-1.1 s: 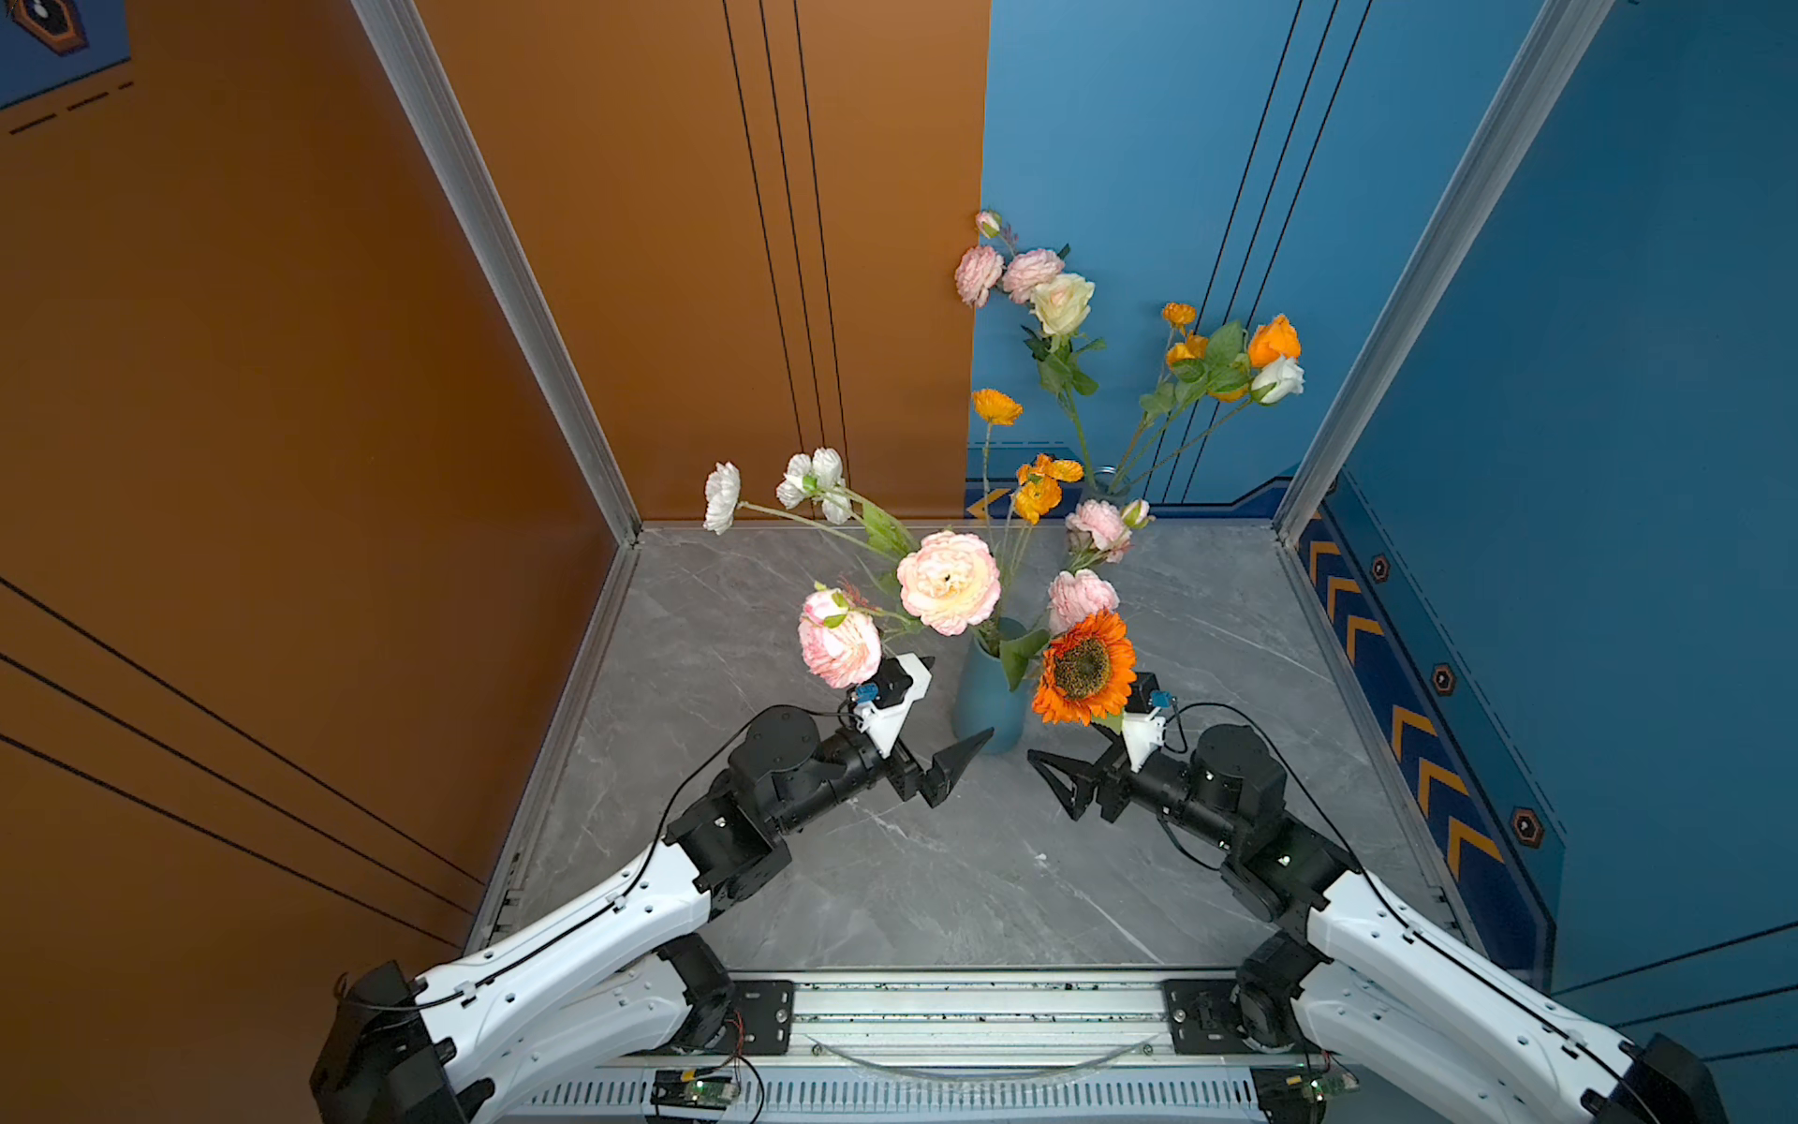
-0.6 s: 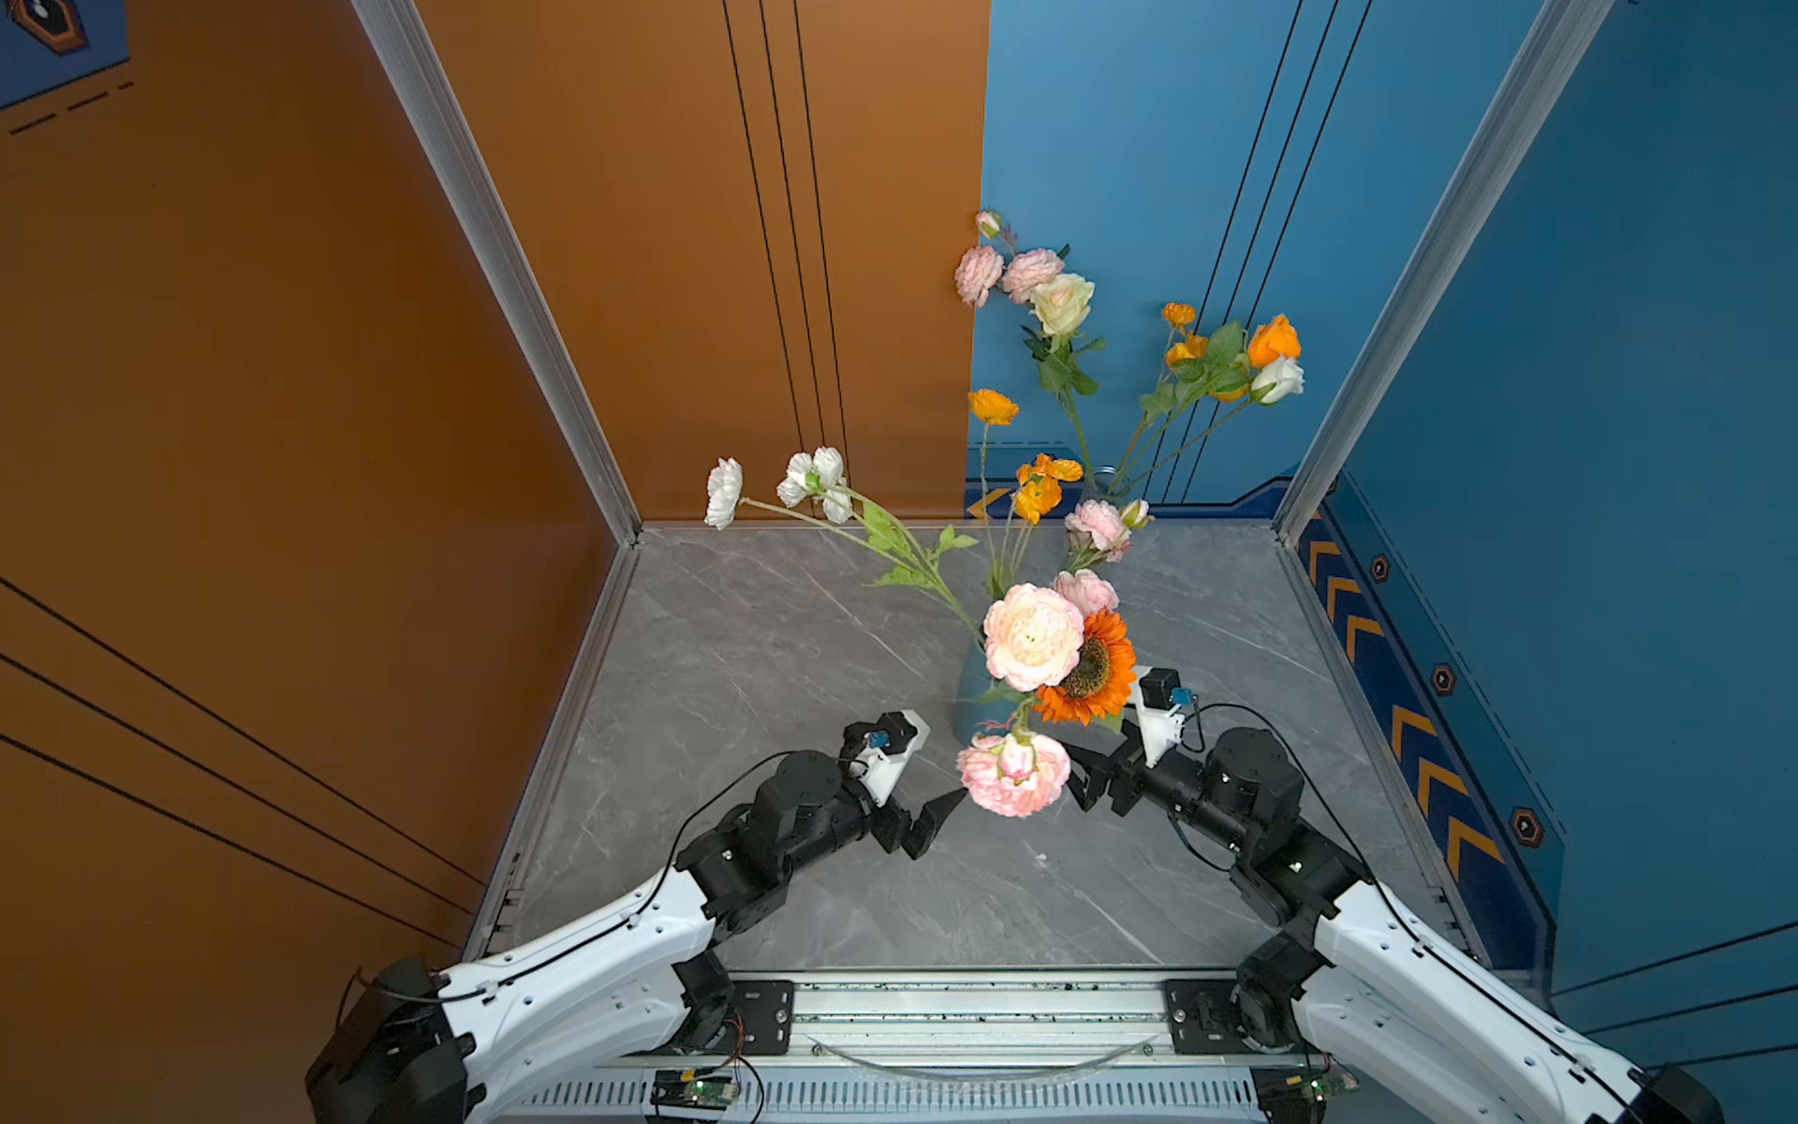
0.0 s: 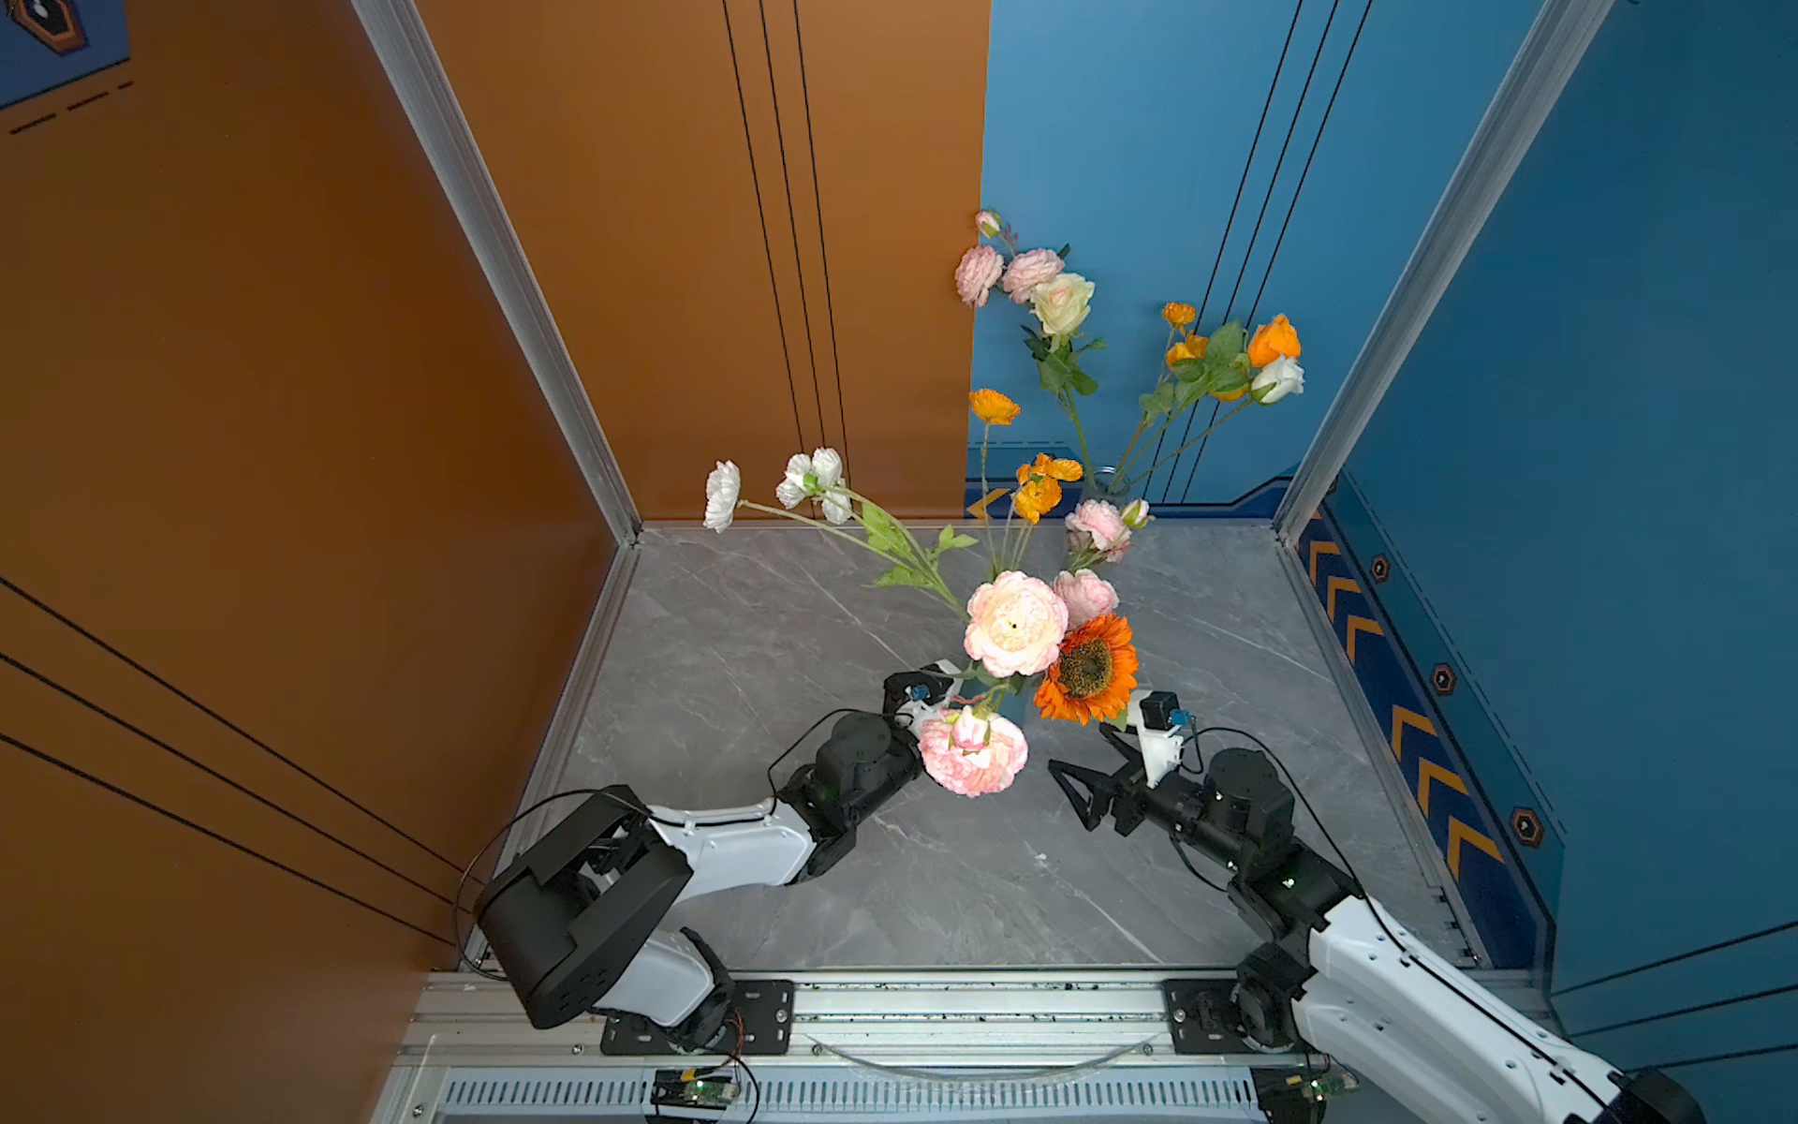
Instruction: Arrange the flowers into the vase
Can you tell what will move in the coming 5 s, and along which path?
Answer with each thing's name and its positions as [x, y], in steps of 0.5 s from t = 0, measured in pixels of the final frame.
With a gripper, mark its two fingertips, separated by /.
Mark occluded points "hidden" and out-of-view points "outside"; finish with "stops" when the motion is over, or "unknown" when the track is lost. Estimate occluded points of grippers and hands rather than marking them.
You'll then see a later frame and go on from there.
blue vase: [992, 691] [992, 691] [992, 691] [990, 688] [969, 634] [934, 566] [910, 544] stops
pink peony stem with two large blooms: [994, 680] [1011, 678] [1005, 676] [992, 674] [917, 596] [831, 497] [824, 469] [866, 466] [886, 457] [891, 442] [901, 436]
orange sunflower: [1084, 669] [1084, 669] [1081, 672] [1070, 673] [1007, 604] [926, 512] [899, 476] [927, 467] [945, 455] [954, 450] [959, 447]
white flower spray: [832, 520] [832, 520] [833, 515] [829, 510] [780, 471] [724, 421] [722, 400] [745, 386] [754, 377] stops
small orange flower spray: [1023, 483] [1023, 483] [1024, 483] [1027, 482] [968, 424] [880, 360] [847, 351] [860, 350] stops
small pale pink flower spray: [1090, 568] [1090, 568] [1090, 568] [1088, 569] [1042, 507] [975, 427] [947, 407] [962, 409] [969, 405] stops
robot's left gripper: [944, 673]/[1000, 720] [971, 631]/[1024, 674] [993, 625]/[1035, 662] [995, 625]/[1036, 664] [955, 578]/[995, 611] [911, 476]/[950, 502] [896, 478]/[933, 499] stops
robot's right gripper: [1050, 765]/[1099, 729] [1040, 769]/[1086, 733] [1039, 766]/[1084, 730] [1031, 745]/[1076, 709] [1014, 693]/[1059, 656] [987, 663]/[1030, 630] [984, 629]/[1026, 599] stops

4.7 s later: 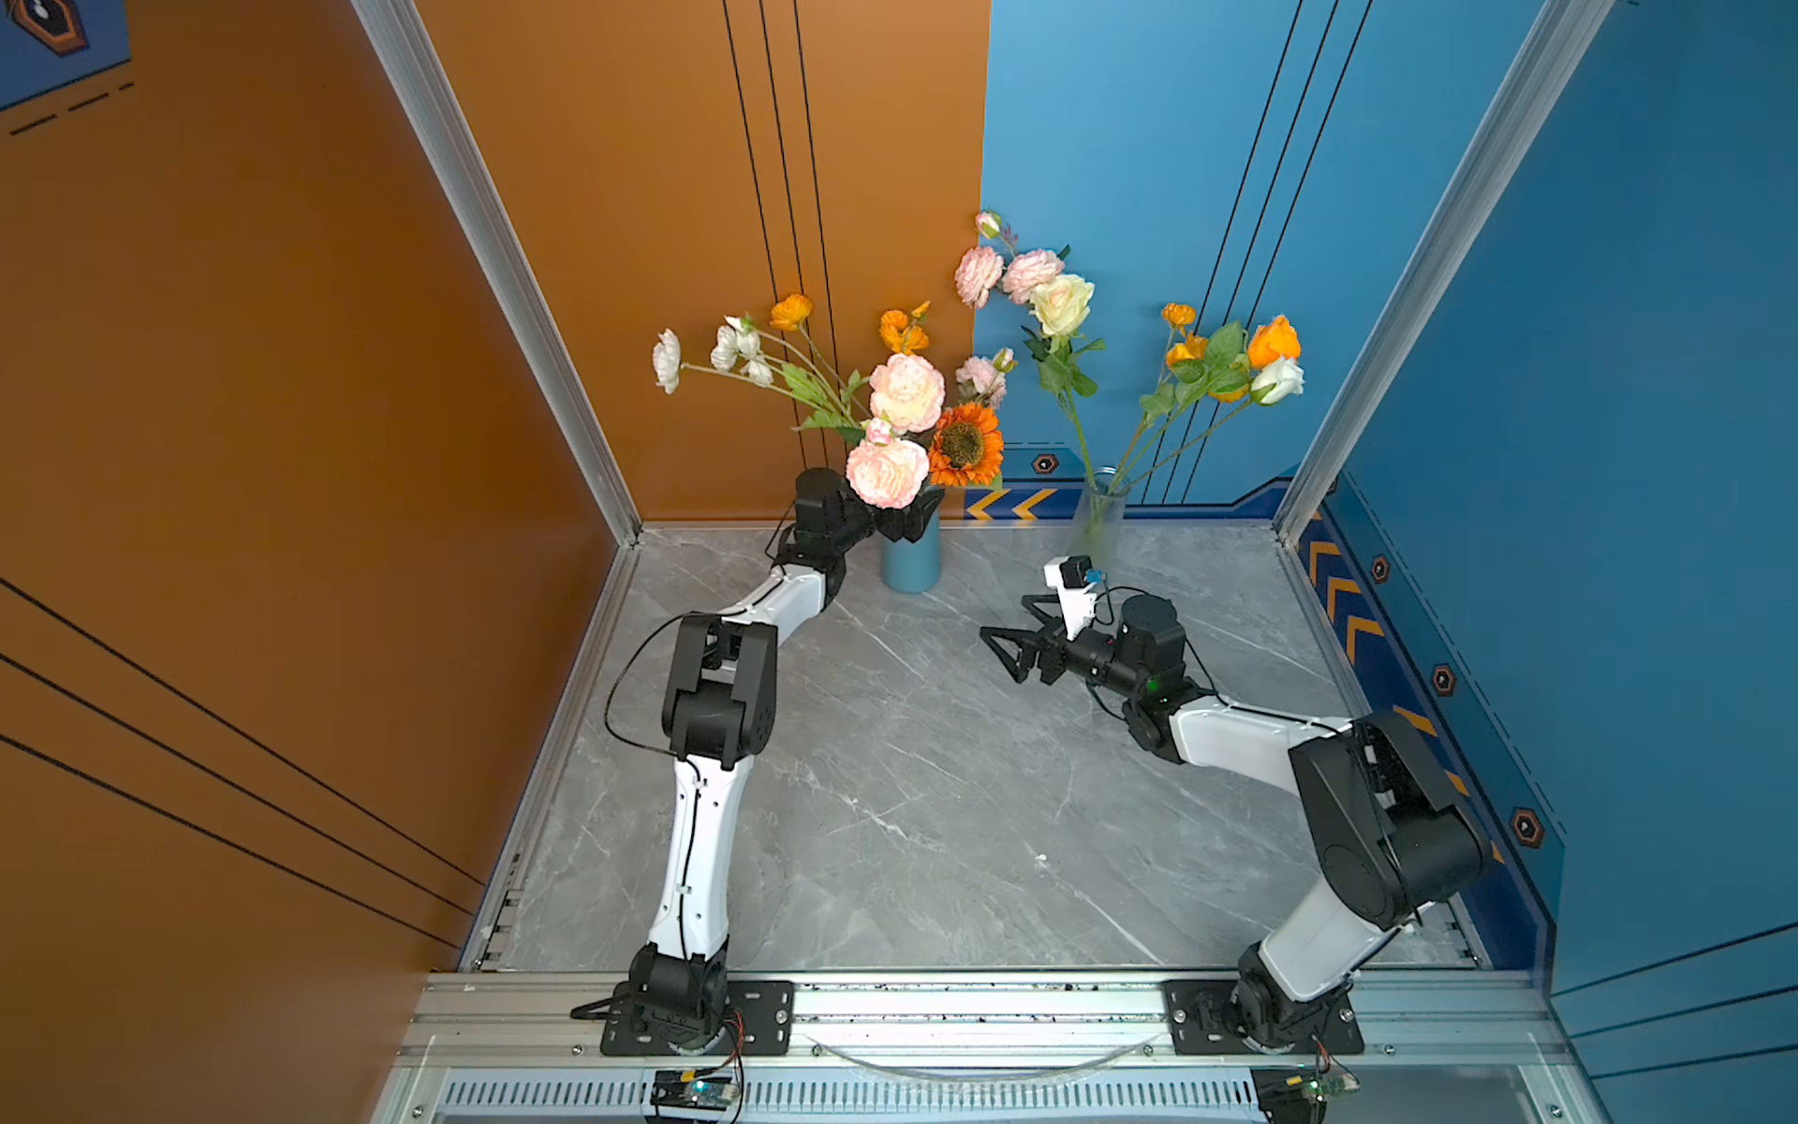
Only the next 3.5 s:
robot's left gripper: [899, 462]/[942, 491] [896, 469]/[940, 498] [880, 478]/[925, 507] [812, 539]/[870, 557] [682, 674]/[756, 667] [685, 683]/[755, 679] [711, 688]/[779, 688] [708, 681]/[776, 680]
robot's right gripper: [983, 631]/[1022, 601] [983, 630]/[1023, 601] [998, 638]/[1037, 612] [1046, 634]/[1094, 619] [1117, 677]/[1185, 680] [1180, 704]/[1260, 712] [1157, 705]/[1231, 705] [1147, 680]/[1220, 678]

